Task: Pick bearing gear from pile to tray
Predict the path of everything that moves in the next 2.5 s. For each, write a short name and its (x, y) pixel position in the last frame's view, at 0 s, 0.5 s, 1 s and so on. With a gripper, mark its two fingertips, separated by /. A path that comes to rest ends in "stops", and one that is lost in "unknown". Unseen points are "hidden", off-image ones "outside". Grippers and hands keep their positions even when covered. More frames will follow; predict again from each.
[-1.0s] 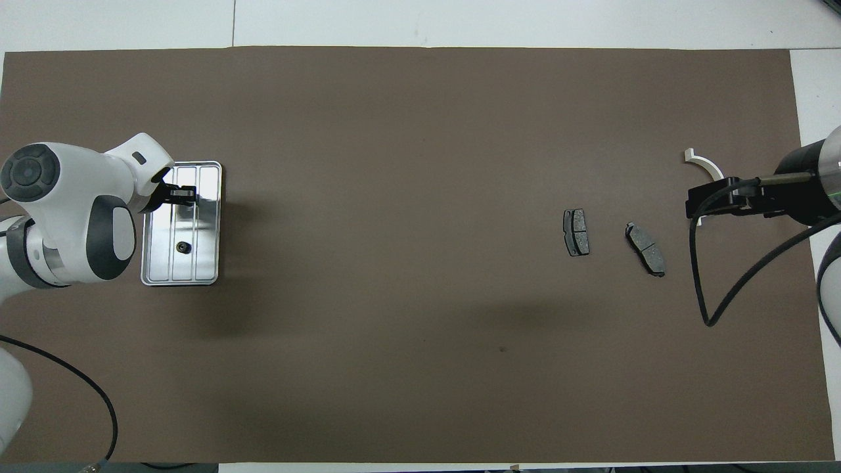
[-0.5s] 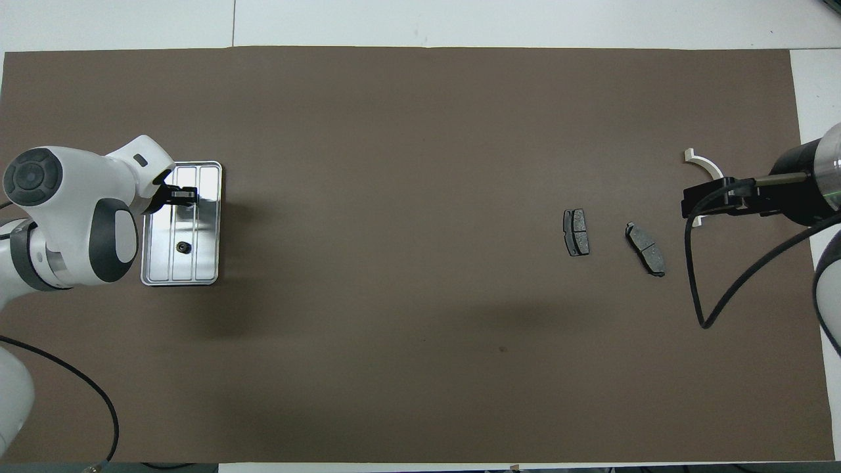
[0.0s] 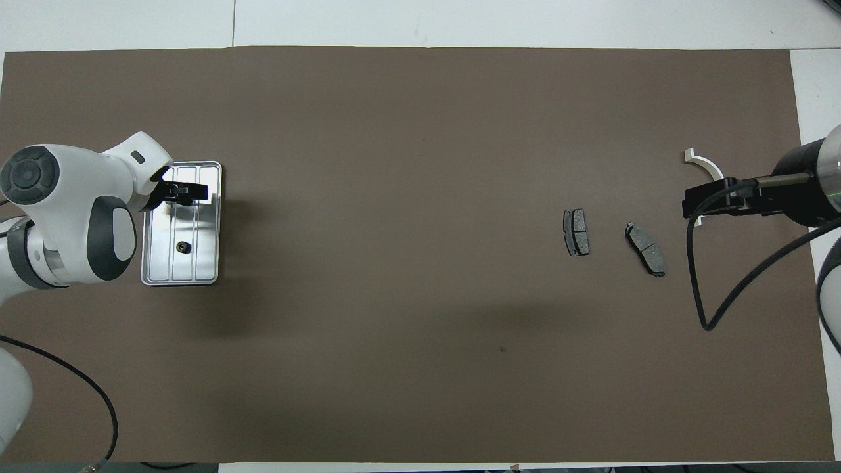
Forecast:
robot's left gripper: (198, 191)/(152, 191) (165, 150)/(116, 164) (142, 182)/(80, 200) (129, 227)/(61, 231) (128, 240)/(60, 239) (121, 233)/(50, 231)

